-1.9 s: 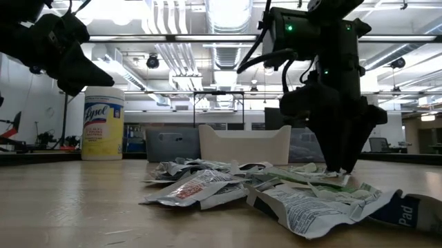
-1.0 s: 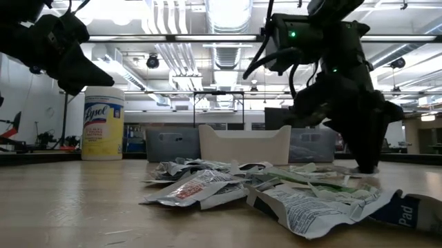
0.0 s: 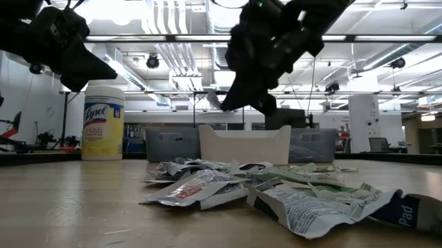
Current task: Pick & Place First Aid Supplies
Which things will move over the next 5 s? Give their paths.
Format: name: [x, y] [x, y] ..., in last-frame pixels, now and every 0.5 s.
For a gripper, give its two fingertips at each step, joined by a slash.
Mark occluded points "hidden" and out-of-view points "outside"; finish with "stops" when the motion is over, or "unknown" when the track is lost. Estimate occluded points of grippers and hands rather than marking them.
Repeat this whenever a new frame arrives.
small white sachet: [215, 101] [231, 97] [239, 103] [243, 116] [247, 128] hidden hidden hidden hidden hidden hidden
robot's left gripper: [115, 82]/[115, 80] [116, 83]/[115, 81] [117, 85]/[117, 83] [117, 85]/[118, 83] [117, 85]/[118, 84] [117, 85]/[118, 84] [115, 89]/[116, 88] [115, 89]/[115, 88] [115, 89]/[116, 88] [112, 95]/[112, 94] [110, 96]/[110, 95]
robot's right gripper: [223, 111]/[223, 111] [233, 106]/[233, 106] [246, 101]/[246, 101] [252, 120]/[252, 120] [253, 131]/[253, 131] [252, 142]/[252, 142] [248, 142]/[248, 142] [248, 143]/[248, 143] [252, 134]/[251, 133] [246, 92]/[247, 95] [239, 48]/[239, 52]

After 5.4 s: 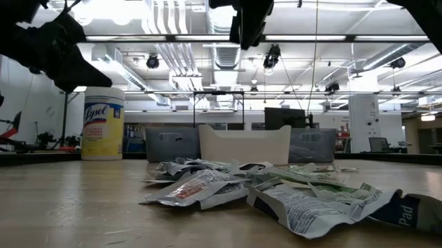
robot's left gripper: [110, 89]/[109, 87] [100, 72]/[98, 70] stops
robot's right gripper: [248, 45]/[247, 49] [276, 103]/[275, 106] [285, 132]/[284, 135] [269, 149]/[268, 153] [267, 159]/[267, 161] [268, 168]/[269, 169] [270, 174]/[272, 174] [298, 174]/[298, 171] [296, 170]/[296, 168] [292, 153]/[292, 153] [300, 172]/[300, 170]

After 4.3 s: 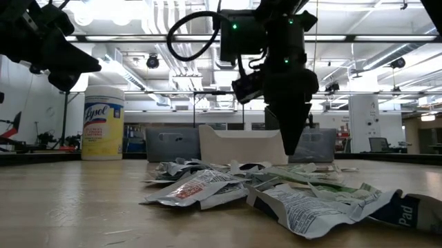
thin flat packet: [288, 168] [288, 168] [288, 168] [289, 168] [292, 156] [267, 127] [223, 91] hidden hidden hidden hidden
robot's left gripper: [99, 74]/[97, 70] [99, 74]/[97, 70] [99, 74]/[97, 71] [99, 74]/[97, 70] [99, 73]/[98, 70] [100, 72]/[98, 69] [100, 73]/[99, 70] [104, 77]/[103, 75] [104, 80]/[104, 79] [101, 85]/[101, 84] [101, 87]/[100, 86]
robot's right gripper: [292, 153]/[291, 152] [296, 163]/[296, 162] [305, 181]/[304, 177] [306, 180]/[306, 179] [307, 163]/[307, 163] [262, 116]/[262, 116] [215, 90]/[215, 90] [249, 98]/[249, 98] [250, 119]/[250, 119] [253, 139]/[253, 139] [254, 141]/[254, 141]

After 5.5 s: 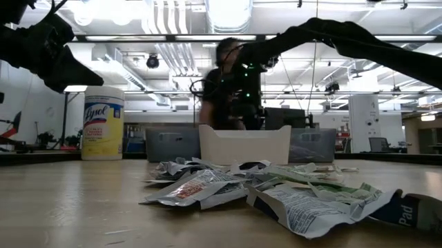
robot's left gripper: [101, 87]/[100, 85] [101, 87]/[100, 85] [100, 87]/[100, 86] [100, 103]/[100, 101] [102, 99]/[102, 98] [102, 99]/[102, 97] [102, 98]/[102, 97] [105, 93]/[105, 92] [106, 91]/[105, 89] [106, 83]/[105, 82] [106, 83]/[105, 82]
robot's right gripper: [253, 141]/[254, 141] [252, 119]/[254, 119] [237, 96]/[238, 96] [225, 76]/[226, 76] [233, 77]/[233, 78] [292, 115]/[292, 116] [311, 141]/[310, 141] [299, 144]/[298, 145] [290, 150]/[289, 150] [283, 149]/[283, 150] [284, 153]/[282, 153]

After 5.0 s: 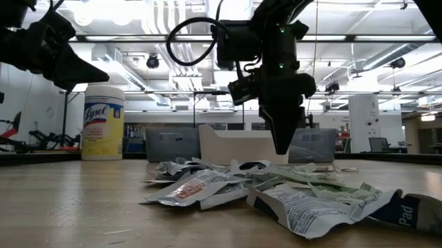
square white wipe packet: [280, 169] [280, 169] [280, 169] [277, 161] [268, 134] [241, 109] [215, 83] [240, 118] hidden hidden hidden
robot's right gripper: [284, 153]/[282, 153] [289, 161]/[287, 161] [296, 173]/[295, 172] [285, 163]/[285, 163] [282, 132]/[282, 132] [209, 76]/[209, 76] [223, 86]/[223, 86] [246, 118]/[246, 118] [248, 140]/[248, 140] [252, 142]/[252, 142] [248, 122]/[249, 124]

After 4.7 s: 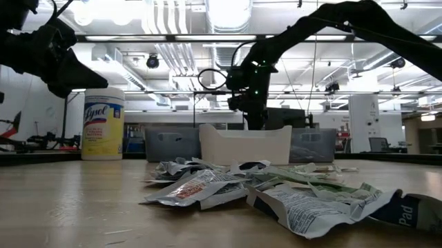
robot's right gripper: [252, 141]/[252, 141] [232, 102]/[232, 105] [223, 117]/[223, 117] [213, 130]/[213, 130] [218, 140]/[218, 140] [222, 124]/[222, 124] [245, 106]/[245, 106] [263, 130]/[263, 130] [259, 145]/[259, 145] [273, 155]/[273, 155] [264, 148]/[264, 148]

